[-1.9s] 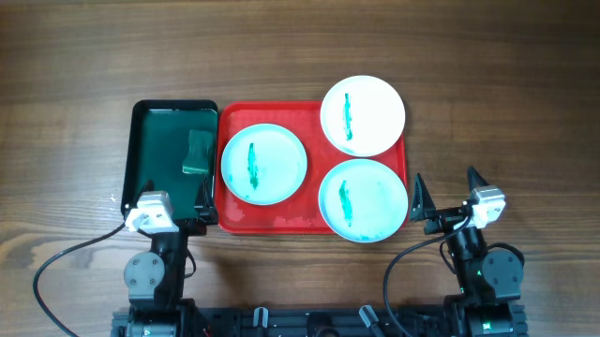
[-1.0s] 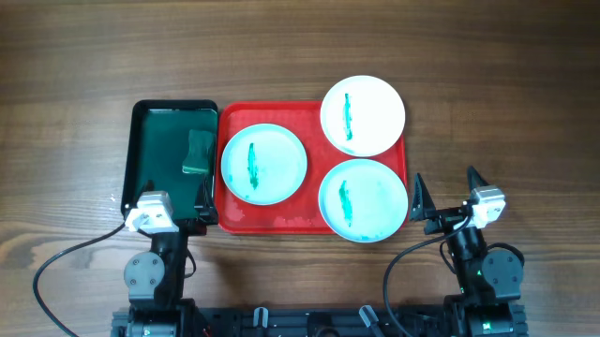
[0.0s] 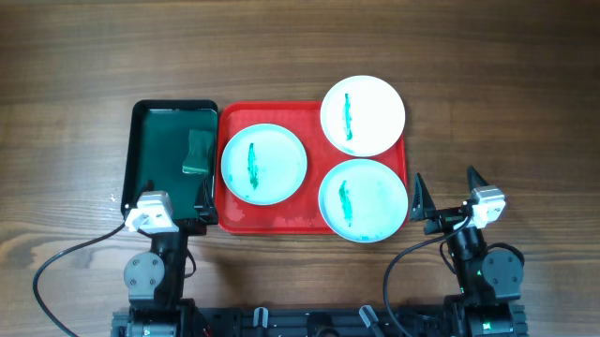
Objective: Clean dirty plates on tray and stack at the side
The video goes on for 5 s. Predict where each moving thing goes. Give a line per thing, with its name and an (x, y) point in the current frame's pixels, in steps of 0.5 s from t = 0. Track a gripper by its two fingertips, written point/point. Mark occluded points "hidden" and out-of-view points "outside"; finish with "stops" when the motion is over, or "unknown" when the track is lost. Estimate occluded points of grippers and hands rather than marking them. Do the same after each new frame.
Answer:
robot's left gripper: (153, 179)/(202, 176) (151, 178)/(201, 175) (145, 179)/(197, 176) (139, 160)/(193, 154) (162, 149)/(211, 140) (175, 145)/(221, 135) (150, 154)/(193, 134) (156, 157)/(193, 141) (159, 153)/(186, 145) (190, 147)/(206, 146) (199, 153)/(208, 152)
robot's right gripper: (418, 174)/(466, 167) (415, 175)/(464, 167) (413, 162)/(463, 152) (401, 138)/(449, 124) (372, 112)/(408, 104) (320, 129)/(348, 127) (299, 150)/(319, 151) (300, 159)/(306, 159) (301, 160)/(301, 160) stops

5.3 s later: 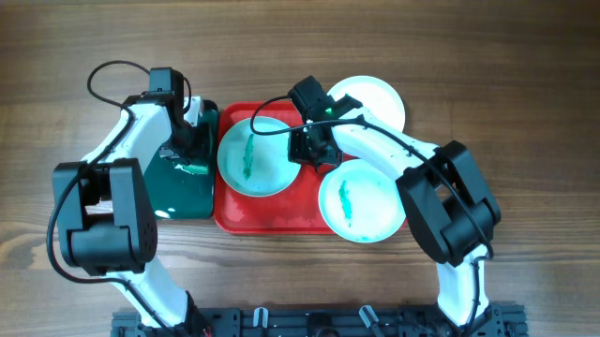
light green plate: (259, 156) (259, 161) (263, 161) (266, 161) (270, 161) (267, 159) (269, 160) (271, 160) (271, 160) (269, 161) (268, 155)
green sponge: (197, 153) (187, 151) (215, 154) (243, 158) (271, 162) (243, 157) (258, 159) (274, 161) (275, 162) (266, 163) (265, 152)
robot's left gripper: (203, 153)/(203, 153) (189, 144)/(189, 144) (204, 142)/(204, 142) (248, 156)/(248, 156) (275, 159)/(275, 159) (241, 155)/(241, 155) (275, 151)/(275, 151) (266, 158)/(266, 158) (268, 141)/(268, 141) (273, 164)/(273, 164) (250, 146)/(250, 146)
robot's right gripper: (299, 159)/(300, 159) (299, 162)/(300, 162) (307, 162)/(307, 162) (308, 162)/(308, 162) (309, 159)/(310, 159) (307, 157)/(308, 157) (314, 156)/(314, 156) (311, 159)/(312, 159) stops

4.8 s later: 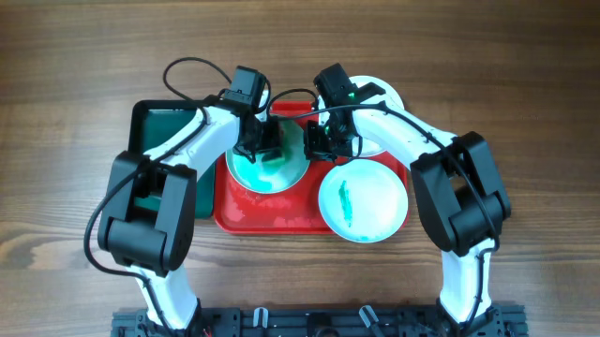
light green plate: (268, 154) (269, 155) (269, 155) (267, 152) (266, 149) (264, 150) (278, 140) (284, 134) (286, 130) (349, 133) (452, 140)
green sponge: (273, 146) (252, 160) (279, 152) (270, 147) (260, 141) (233, 134) (201, 135) (192, 136) stops
robot's left gripper: (272, 144)/(272, 144) (258, 165)/(258, 165) (280, 148)/(280, 148) (246, 161)/(246, 161) (268, 146)/(268, 146) (232, 124)/(232, 124) (201, 125)/(202, 125) (182, 124)/(182, 124) stops
robot's right gripper: (309, 157)/(309, 157) (310, 158)/(310, 158) (309, 157)/(310, 157) (307, 158)/(307, 158) (306, 157)/(307, 157) (302, 151)/(306, 152) (318, 149)/(318, 149) (318, 123)/(319, 123) (318, 118)/(318, 118) (392, 93)/(393, 93) (510, 153)/(510, 154)

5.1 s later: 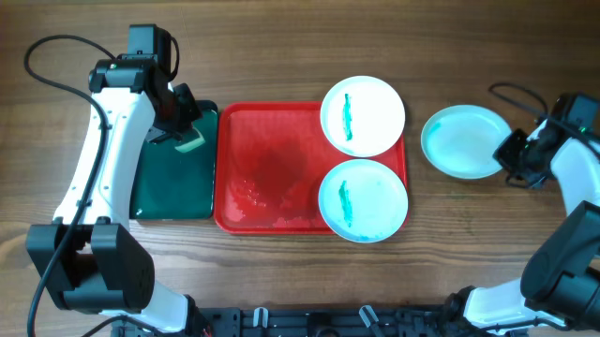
light blue plate: (363, 200) (363, 200) (363, 200) (356, 199) (307, 189) (294, 187) (295, 188) (287, 180) (271, 165) stops
green sponge: (187, 138) (187, 138) (187, 138) (187, 138) (187, 138) (195, 137) (205, 135) (222, 142) (244, 156) (273, 170) (263, 163)
robot's left gripper: (184, 125)/(184, 125) (184, 125)/(184, 125) (184, 125)/(184, 125) (184, 125)/(184, 125) (184, 125)/(184, 125) (186, 125)/(186, 125) (208, 124)/(208, 124) (208, 123)/(208, 123) (247, 148)/(247, 148) (276, 171)/(276, 171) (243, 161)/(243, 161)
robot's right gripper: (504, 162)/(504, 162) (476, 148)/(491, 158) (405, 199)/(419, 202) (405, 205)/(409, 206) (350, 191)/(350, 191) (325, 176)/(342, 176) (333, 177)/(336, 176) (321, 165)/(322, 165) (310, 166)/(311, 166) stops

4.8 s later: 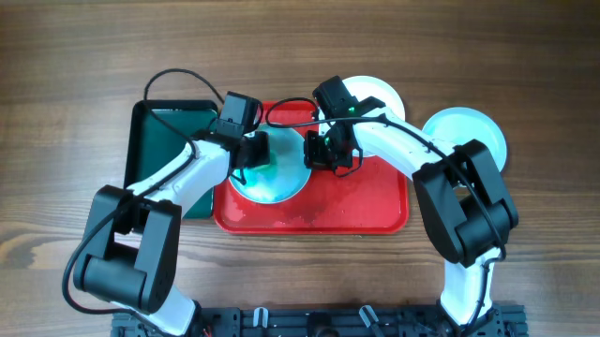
light blue plate: (269, 163) (268, 168) (267, 170) (267, 167) (267, 167) (272, 166) (288, 143) (331, 125) (388, 119) (445, 113) (461, 139)
green sponge: (258, 158) (274, 173) (250, 168) (256, 161) (230, 145) (195, 139) (180, 140) stops
robot's left gripper: (256, 150)/(256, 150) (279, 172)/(279, 172) (247, 165)/(247, 165) (272, 158)/(272, 158) (234, 131)/(234, 131) (176, 128)/(176, 128) stops
robot's right gripper: (309, 166)/(309, 166) (307, 167)/(307, 167) (307, 167)/(307, 167) (307, 167)/(307, 167) (306, 167)/(308, 167) (303, 167)/(303, 167) (346, 133)/(346, 133) (334, 119)/(334, 119) (322, 136)/(322, 136) (469, 118)/(470, 118) (503, 157)/(517, 170)

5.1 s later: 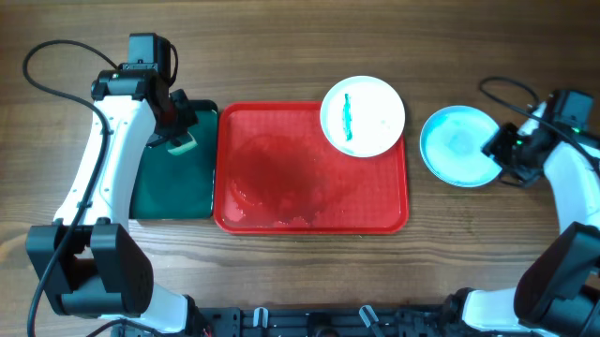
white plate: (363, 116) (363, 116) (339, 138) (315, 160) (297, 169) (284, 166) (279, 163) (281, 160) (281, 156) (280, 165) (288, 153)
green sponge: (180, 141) (180, 139) (180, 139) (180, 139) (183, 139) (215, 137) (246, 153) (277, 162) (275, 149) (266, 171) (278, 160)
robot's left gripper: (176, 129)/(176, 129) (176, 127)/(176, 127) (176, 126)/(176, 126) (176, 128)/(176, 127) (177, 127)/(177, 127) (211, 126)/(212, 126) (256, 150)/(256, 150) (287, 163)/(287, 163) (266, 144)/(266, 144) (271, 181)/(271, 181) (285, 147)/(285, 147)
robot's right gripper: (486, 148)/(503, 161) (400, 106)/(420, 107) (399, 113)/(400, 112) (363, 154)/(363, 154) (319, 164)/(338, 168) (322, 163)/(323, 163) (318, 162)/(318, 162) (320, 161)/(320, 161) (319, 158)/(319, 158) (317, 162)/(317, 162) (326, 154)/(326, 154)

